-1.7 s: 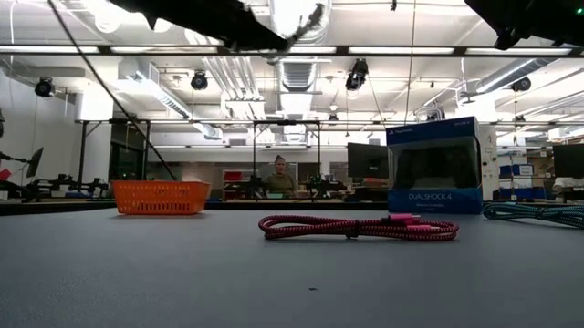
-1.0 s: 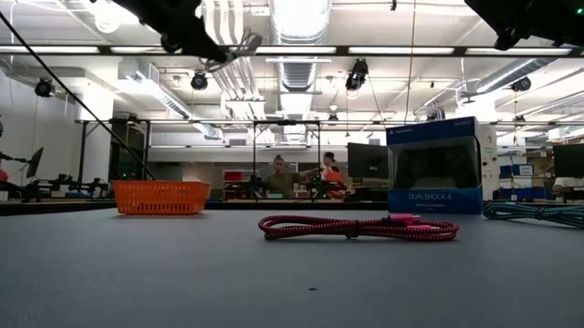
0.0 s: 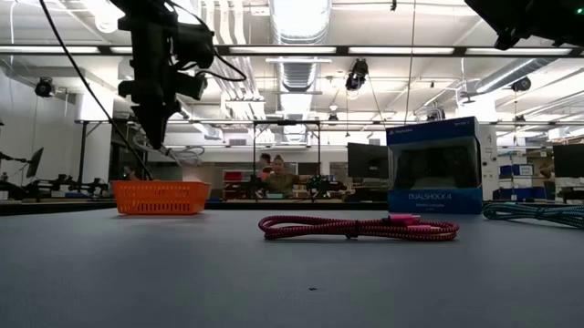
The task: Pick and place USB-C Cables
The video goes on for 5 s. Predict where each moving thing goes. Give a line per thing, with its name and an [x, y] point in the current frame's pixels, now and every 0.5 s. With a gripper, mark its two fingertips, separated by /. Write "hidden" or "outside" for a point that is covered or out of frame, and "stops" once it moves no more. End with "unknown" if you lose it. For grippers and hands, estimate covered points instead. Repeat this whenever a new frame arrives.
white coiled cable: [168, 151] [169, 155] [170, 158] [172, 161] [167, 168] [165, 172] [164, 181] [164, 182] [158, 186] [161, 189] [162, 192]
robot's left gripper: [158, 147]/[158, 147] [164, 151]/[163, 151] [164, 156]/[164, 156] [163, 156]/[162, 156] [158, 161]/[158, 162] [156, 163]/[156, 163] [150, 175]/[150, 176] [152, 175]/[152, 176] [143, 183]/[142, 183] [149, 183]/[148, 183] [151, 181]/[148, 183]

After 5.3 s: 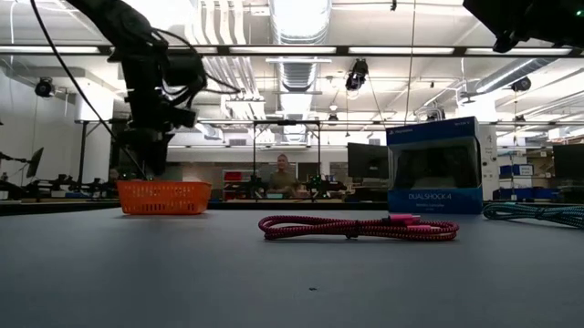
blue braided cable: [540, 214] [540, 214] [540, 214] [540, 214] [540, 214] [540, 214] [540, 214] [533, 210] [518, 193] [395, 123] [344, 74]
robot's left gripper: [161, 171]/[158, 174] [201, 136]/[202, 137] [242, 90]/[244, 90] [241, 87]/[244, 87] [240, 89]/[242, 89] [236, 91]/[238, 91] [236, 90]/[239, 91] [237, 88]/[239, 88] [244, 80]/[246, 80] [257, 62]/[258, 59] [264, 49]/[265, 44]
robot's right gripper: [465, 22]/[465, 22] [461, 32]/[461, 32] [439, 67]/[439, 67] [436, 111]/[436, 111] [471, 152]/[471, 152] [525, 184]/[526, 185] [500, 208]/[514, 209] [493, 232]/[500, 231] [476, 205]/[477, 205] [373, 104]/[373, 105] [340, 46]/[340, 47]

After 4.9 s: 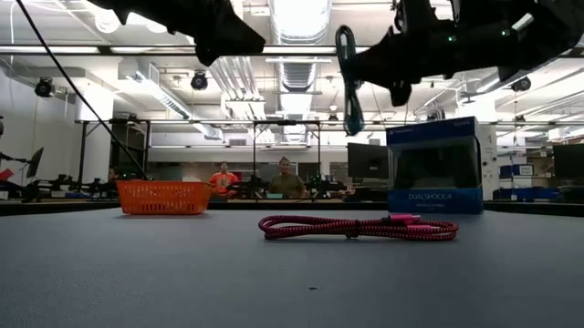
blue braided cable: [349, 80] [330, 58] [329, 50] [329, 50] [329, 49] [329, 50] [321, 59] [298, 78] [242, 110] [193, 145] [180, 160]
robot's left gripper: [262, 48]/[263, 44] [272, 52]/[273, 47] [281, 35]/[281, 29] [295, 46]/[294, 32] [315, 60]/[315, 43] [331, 62]/[332, 50] [331, 60]/[331, 59] [314, 78]/[314, 77] [241, 111]/[241, 110] [187, 145]/[187, 146] [174, 170]/[174, 171]
robot's right gripper: [346, 53]/[346, 54] [334, 30]/[334, 31] [333, 23]/[333, 24] [333, 19]/[333, 20] [333, 20]/[333, 21] [332, 21]/[332, 22] [330, 26]/[330, 30] [341, 9]/[341, 24] [372, 3]/[372, 18] [368, 21]/[373, 30] [371, 39]/[378, 43]

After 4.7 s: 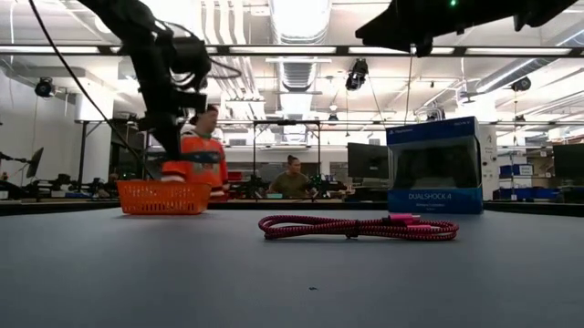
blue braided cable: [182, 158] [179, 162] [177, 167] [174, 171] [173, 155] [167, 169] [172, 187] stops
robot's left gripper: [178, 156]/[178, 157] [173, 175]/[173, 175] [173, 174]/[172, 175] [172, 171]/[171, 172] [172, 157]/[171, 157] [168, 171]/[166, 172] [171, 170]/[166, 172] [191, 168]/[189, 169] [199, 172]/[199, 172] [193, 187]/[192, 187] [201, 169]/[201, 169]
robot's right gripper: [369, 24]/[374, 31] [372, 40]/[378, 44] [372, 44]/[378, 47] stops

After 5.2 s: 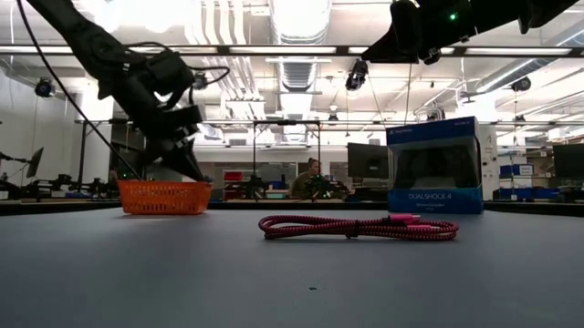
robot's left gripper: [200, 176]/[200, 176] [195, 189]/[195, 189] [191, 179]/[191, 179] [197, 148]/[197, 148] [227, 103]/[227, 103] [252, 117]/[252, 117] [291, 126]/[291, 126] [331, 139]/[331, 139] [360, 149]/[364, 146] [362, 203]/[367, 206] [355, 234]/[357, 238]
robot's right gripper: [372, 47]/[378, 51] [372, 48]/[378, 51] [372, 48]/[378, 52] [372, 48]/[378, 52] [372, 44]/[378, 48] [371, 30]/[378, 33] outside/[379, 5] outside outside outside outside

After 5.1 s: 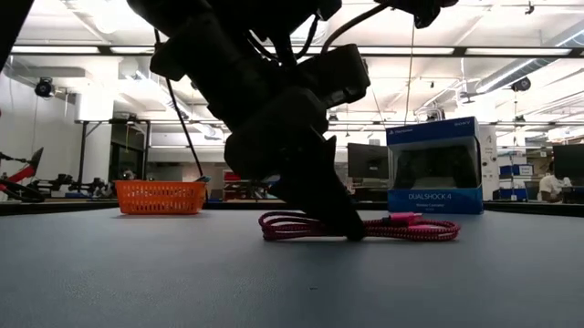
pink braided cable: [360, 227] [333, 222] [264, 169] [204, 148] [180, 162] [173, 169] [170, 176] [167, 183] stops
robot's left gripper: [354, 237]/[355, 239] [337, 226]/[337, 226] [265, 163]/[265, 163] [210, 150]/[210, 150] [186, 162]/[187, 162] [174, 169]/[175, 169] [163, 179]/[164, 180] [165, 174]/[169, 178] [194, 152]/[199, 153] [226, 71]/[218, 66] [180, 56]/[180, 56]
robot's right gripper: outside outside outside/[403, 3] outside/[406, 4] outside/[407, 8] outside/[406, 8] outside/[407, 8] outside/[407, 8] outside/[407, 9] [420, 10]/[412, 16] [447, 27]/[439, 31]

